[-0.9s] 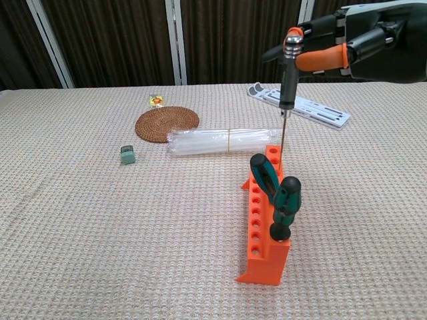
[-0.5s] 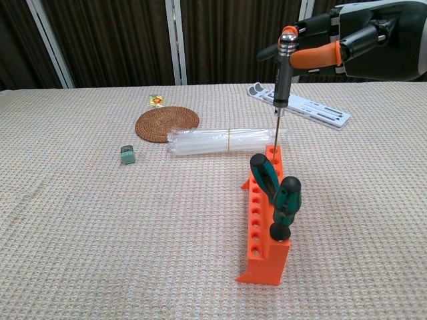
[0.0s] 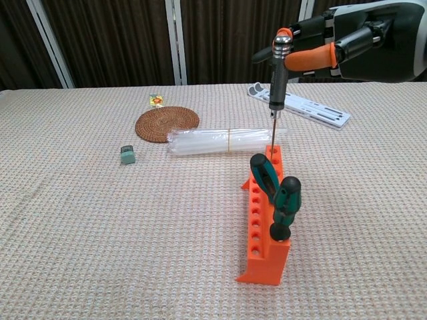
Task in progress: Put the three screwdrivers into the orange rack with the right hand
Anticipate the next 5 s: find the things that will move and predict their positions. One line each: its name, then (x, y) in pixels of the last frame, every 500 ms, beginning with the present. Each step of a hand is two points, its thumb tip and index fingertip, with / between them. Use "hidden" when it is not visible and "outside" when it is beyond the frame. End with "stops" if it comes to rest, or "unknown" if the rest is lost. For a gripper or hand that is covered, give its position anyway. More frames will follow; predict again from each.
grey screwdriver with silver cap: (277, 97) (275, 99) (281, 95) (284, 96) (282, 99) (282, 112) (276, 131) (275, 145) (273, 152) (274, 155) (273, 156)
right robot hand: (286, 62)/(277, 41) (284, 70)/(279, 51) (292, 68)/(286, 49) (296, 69)/(289, 50) (294, 73)/(286, 53) (291, 86)/(284, 67) (284, 107)/(277, 85) (281, 121)/(273, 99) (279, 128)/(272, 106) (279, 131)/(273, 109) (277, 132)/(270, 112)

